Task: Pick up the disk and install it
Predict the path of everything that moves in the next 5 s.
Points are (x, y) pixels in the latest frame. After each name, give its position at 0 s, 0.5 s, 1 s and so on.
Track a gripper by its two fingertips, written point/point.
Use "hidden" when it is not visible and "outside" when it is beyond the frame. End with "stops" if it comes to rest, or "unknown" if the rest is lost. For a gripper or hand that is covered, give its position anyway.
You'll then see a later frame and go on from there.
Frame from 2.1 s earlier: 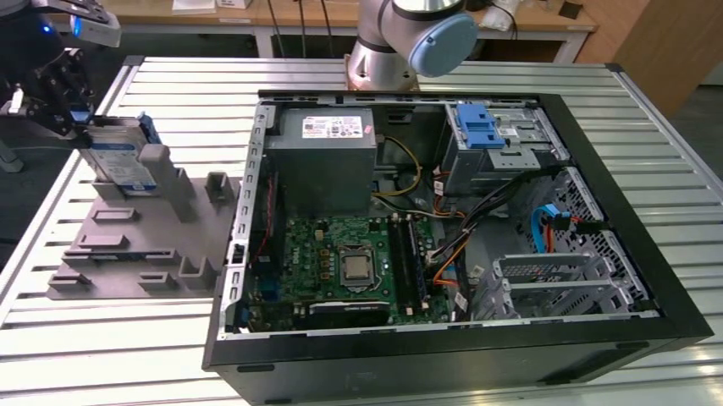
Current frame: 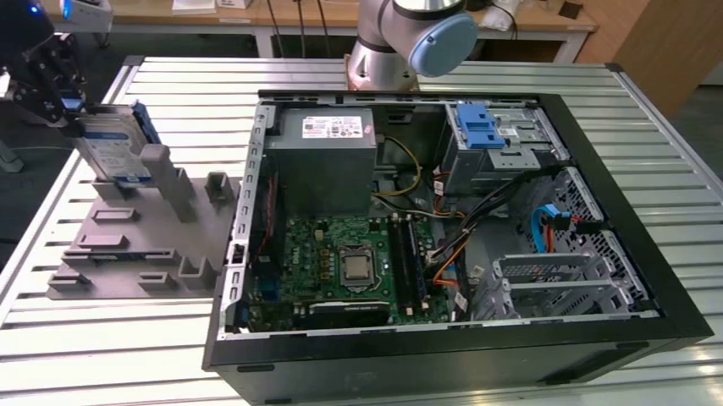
gripper: (87, 122)/(78, 136) (86, 120)/(76, 134) (85, 119)/(76, 133) (84, 118)/(75, 132) (83, 117)/(74, 130) (82, 115)/(73, 129) (81, 114)/(72, 127) (80, 112)/(71, 126) (79, 110)/(69, 124) stops

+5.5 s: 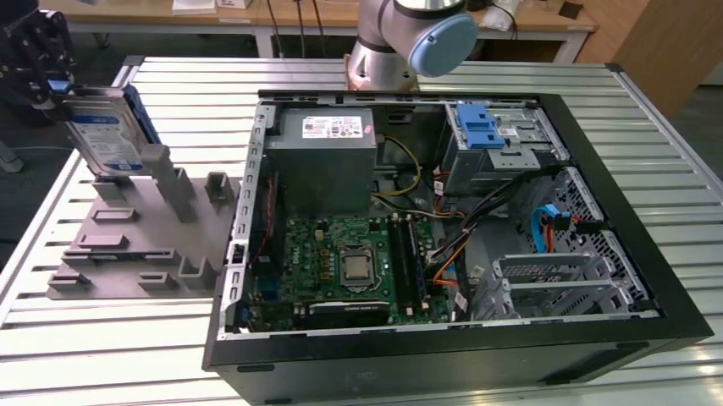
hard disk in blue caddy: (111, 133) (110, 131) (109, 130) (108, 127) (108, 126) (107, 124) (106, 123) (105, 121) stops
gripper: (76, 106)/(66, 119) (75, 104)/(65, 118) (74, 103)/(64, 116) (73, 101)/(63, 115) (72, 99)/(61, 113) (71, 98)/(60, 112) (70, 96)/(59, 110) (69, 95)/(58, 108) (68, 93)/(57, 107) stops

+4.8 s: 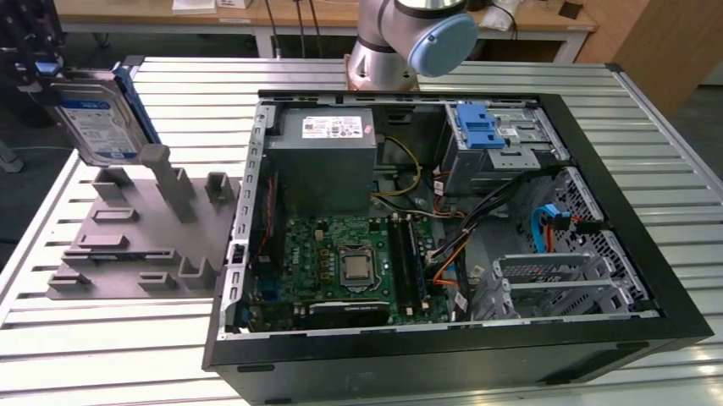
hard disk in blue caddy: (103, 117) (102, 116) (101, 115) (100, 113) (100, 112) (99, 110) (98, 109) (96, 106) (95, 105) stops
gripper: (66, 90)/(55, 104) (65, 89)/(54, 102) (64, 87)/(53, 101) (63, 86)/(52, 99) (62, 84)/(51, 98) (61, 83)/(49, 96) (59, 80)/(48, 94) (58, 78)/(46, 92) (56, 76)/(45, 89) stops

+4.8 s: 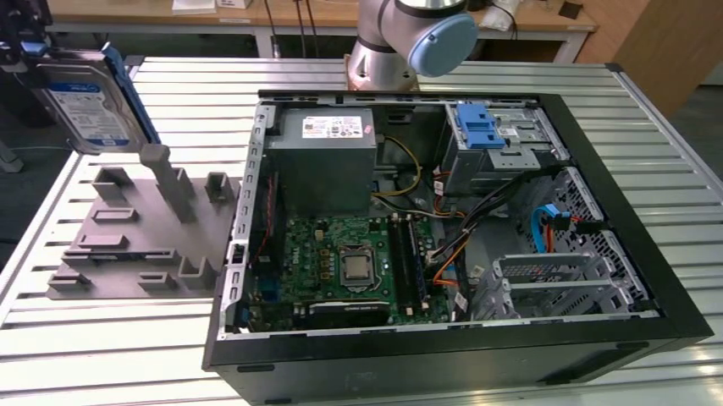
hard disk in blue caddy: (94, 101) (93, 100) (91, 98) (90, 96) (89, 94) (87, 90) (84, 86) (83, 84) (81, 82) stops
gripper: (54, 73)/(42, 86) (53, 71)/(41, 84) (51, 68)/(39, 82) (50, 67)/(38, 80) (49, 65)/(37, 79) (47, 62)/(35, 76) (43, 56)/(31, 70) (41, 53)/(28, 66) (40, 51)/(27, 65) stops

